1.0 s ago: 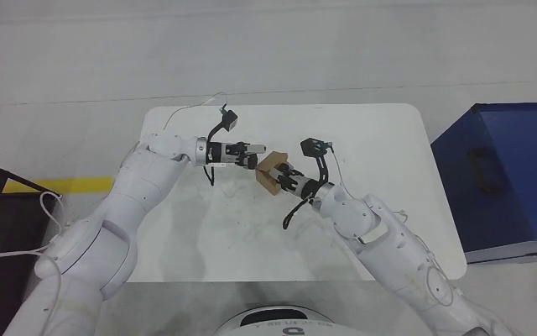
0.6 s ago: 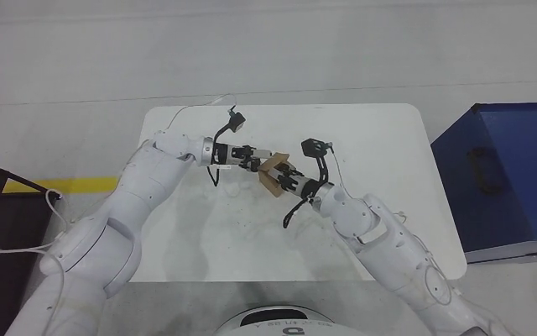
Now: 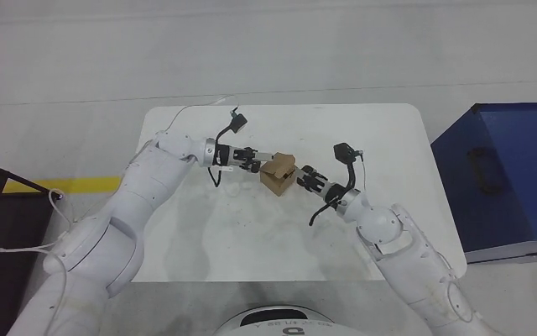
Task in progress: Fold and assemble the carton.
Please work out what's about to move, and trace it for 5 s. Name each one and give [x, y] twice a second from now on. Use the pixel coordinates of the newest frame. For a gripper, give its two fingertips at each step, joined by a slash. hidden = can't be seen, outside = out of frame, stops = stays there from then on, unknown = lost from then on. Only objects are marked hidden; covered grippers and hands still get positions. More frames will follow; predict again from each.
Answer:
robot's left gripper: [260, 164]/[273, 157] [260, 161]/[278, 159] [264, 164]/[283, 163] [263, 165]/[283, 165] [264, 167]/[283, 167] [264, 168]/[283, 169] [263, 173]/[283, 174] [262, 173]/[283, 174] [262, 173]/[283, 175] [262, 174]/[283, 176] [258, 162]/[279, 161]
robot's right gripper: [292, 169]/[299, 171] [290, 172]/[301, 177] [292, 169]/[302, 175] [286, 174]/[297, 177] [285, 173]/[296, 177] [282, 175]/[294, 179] [283, 177]/[296, 181] [290, 175]/[303, 178] [290, 165]/[307, 171] [289, 167]/[303, 172] [296, 154]/[306, 159]

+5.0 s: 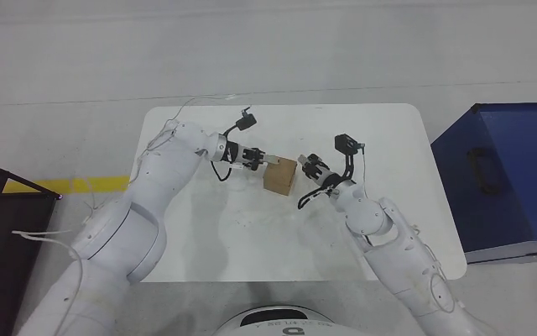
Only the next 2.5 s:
small brown cardboard carton: [280, 176] [279, 175] [279, 175] [279, 175] [265, 189] [250, 203]
robot's left gripper: [258, 162]/[279, 161] [234, 130]/[241, 117] [225, 143]/[226, 133] [226, 145]/[228, 136] stops
robot's right gripper: [296, 154]/[306, 159] [272, 160]/[273, 160] [273, 161]/[273, 161] [286, 148]/[286, 148] [292, 147]/[292, 147] [280, 170]/[280, 170]

